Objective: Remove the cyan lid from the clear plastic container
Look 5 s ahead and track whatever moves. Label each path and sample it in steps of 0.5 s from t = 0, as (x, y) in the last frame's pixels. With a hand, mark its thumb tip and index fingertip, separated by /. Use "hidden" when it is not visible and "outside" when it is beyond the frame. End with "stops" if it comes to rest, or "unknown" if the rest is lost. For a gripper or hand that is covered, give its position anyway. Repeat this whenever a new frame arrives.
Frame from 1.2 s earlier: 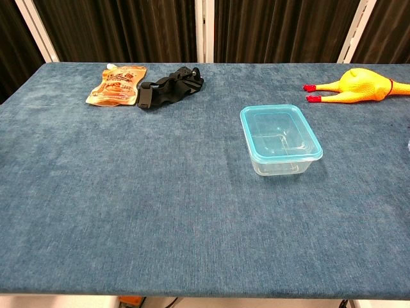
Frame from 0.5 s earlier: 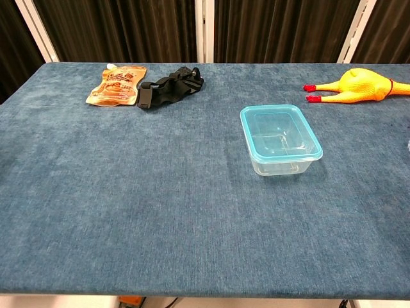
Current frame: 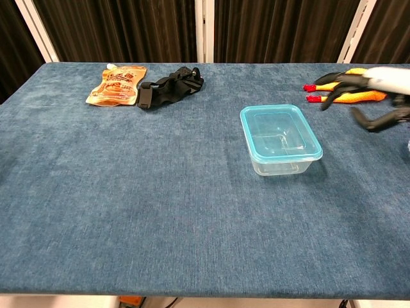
cyan lid: (281, 132) (245, 137) (232, 148) (232, 148) (231, 146) (226, 138) (227, 137) (228, 135) (229, 133) stops
clear plastic container: (280, 141) (245, 142) (231, 156) (231, 156) (230, 154) (226, 146) (226, 145) (227, 143) (229, 141) stops
left hand: outside outside outside (111, 169)/(163, 93) (205, 183)/(253, 113) (200, 166)/(235, 101) (206, 166)/(239, 106) (208, 162)/(235, 109) (211, 161)/(234, 110) stops
right hand: (352, 110)/(322, 108) (283, 116)/(263, 108) (248, 129)/(222, 121) (348, 99)/(311, 34) (409, 88)/(388, 11) (409, 93)/(385, 18) (401, 103)/(374, 28) (361, 135)/(329, 54) (295, 166)/(266, 78) (255, 165)/(228, 78) (252, 159)/(225, 70)

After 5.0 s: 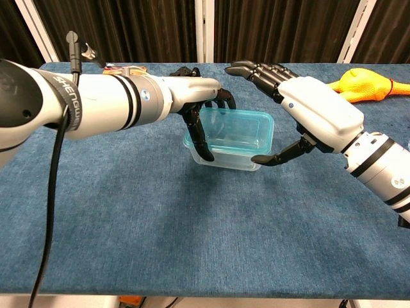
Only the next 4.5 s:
cyan lid: (230, 131) (231, 129) (233, 127) (232, 125) (232, 123) (233, 117) (242, 107) (272, 88) (308, 70) (313, 96)
clear plastic container: (229, 139) (231, 139) (232, 138) (231, 138) (231, 139) (231, 142) (228, 146) (227, 153) stops
left hand: (212, 160)/(233, 108) (213, 159)/(235, 107) (213, 158)/(236, 107) (211, 158)/(234, 107) (211, 159)/(236, 107) (209, 161)/(238, 105) (193, 153)/(222, 92) (154, 136)/(175, 70) (84, 118)/(99, 51) (30, 124)/(41, 60)
right hand: (252, 159)/(225, 70) (255, 156)/(228, 69) (258, 151)/(232, 64) (259, 146)/(236, 83) (258, 136)/(248, 112) (255, 118)/(247, 111) (265, 102)/(256, 92) (290, 66)/(281, 49) (324, 47)/(318, 20) (331, 74)/(331, 30)

